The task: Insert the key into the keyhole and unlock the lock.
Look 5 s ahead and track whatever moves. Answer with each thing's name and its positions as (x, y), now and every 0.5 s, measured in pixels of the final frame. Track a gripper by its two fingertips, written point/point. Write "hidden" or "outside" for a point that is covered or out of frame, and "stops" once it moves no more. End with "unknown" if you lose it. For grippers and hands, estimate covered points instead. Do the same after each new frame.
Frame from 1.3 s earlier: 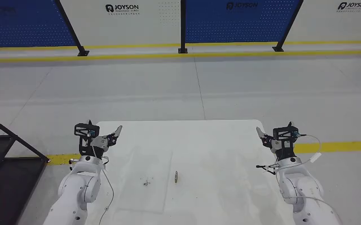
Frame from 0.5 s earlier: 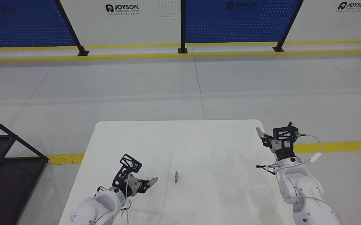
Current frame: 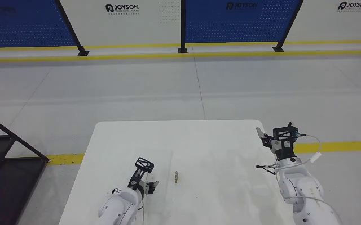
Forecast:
robot's left gripper: (137, 173)/(160, 185) (142, 177)/(154, 183) (144, 179)/(151, 183) (145, 180)/(147, 181) (147, 178)/(147, 178) (149, 168)/(150, 168) (143, 163)/(144, 164) stops
robot's right gripper: (253, 129)/(289, 124) (253, 129)/(289, 124) (253, 129)/(289, 124) (253, 129)/(289, 124) (253, 129)/(289, 124) (253, 129)/(289, 124) (202, 169)/(227, 149) (169, 193)/(190, 170) (167, 185)/(182, 171) (170, 178)/(177, 172) (174, 171)/(175, 170)

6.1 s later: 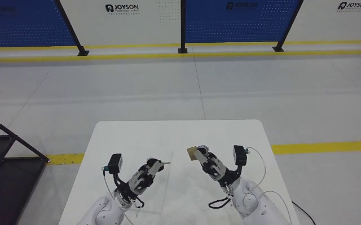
small silver key: (165, 163) (166, 160) (171, 159) (179, 160) (183, 156) (184, 155) stops
robot's left gripper: (161, 161)/(161, 162) (160, 159)/(160, 160) (171, 160)/(171, 160) (174, 158)/(174, 158) (179, 155)/(179, 155) (179, 154)/(179, 154) (180, 154)/(180, 154) (183, 155)/(183, 155) (178, 150)/(180, 160) (179, 154)/(179, 162) (181, 154)/(182, 160)

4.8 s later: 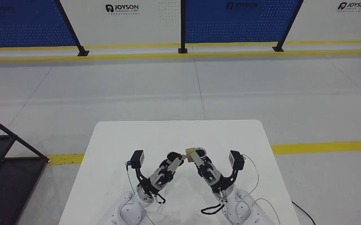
small silver key: (187, 156) (186, 157) (186, 158) (186, 159) (186, 160) (186, 160) (186, 160) (186, 160) (186, 160) (187, 160) (177, 161)
brass padlock: (195, 154) (194, 154) (193, 155) (193, 155) (193, 156) (193, 156) (192, 156) (192, 156) (192, 156) (194, 155) (182, 155)
robot's left gripper: (180, 154)/(180, 161) (183, 156)/(183, 159) (184, 158)/(184, 158) (184, 160)/(184, 160) (185, 161)/(186, 162) (185, 161)/(185, 162) (185, 162)/(186, 163) (185, 162)/(185, 162) (186, 164)/(187, 164) (177, 157)/(187, 168) (139, 154)/(157, 182)
robot's right gripper: (191, 152)/(191, 151) (190, 152)/(189, 151) (189, 153)/(189, 152) (189, 154)/(189, 153) (188, 154)/(188, 154) (188, 154)/(188, 153) (187, 154)/(187, 153) (187, 154)/(187, 153) (187, 154)/(187, 153) (188, 152)/(189, 152) (176, 154)/(176, 153)

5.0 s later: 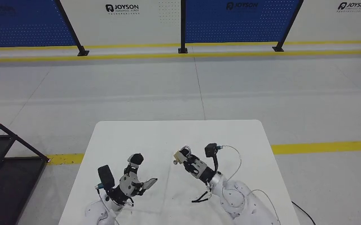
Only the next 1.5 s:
small silver key: (177, 161) (157, 186) (159, 185) (160, 184)
brass padlock: (182, 155) (159, 178) (160, 177) (162, 177)
robot's left gripper: (139, 154)/(157, 182) (122, 160)/(139, 183) stops
robot's right gripper: (176, 154)/(176, 153) (153, 180)/(154, 179) (146, 188)/(162, 173) (158, 179)/(178, 155)

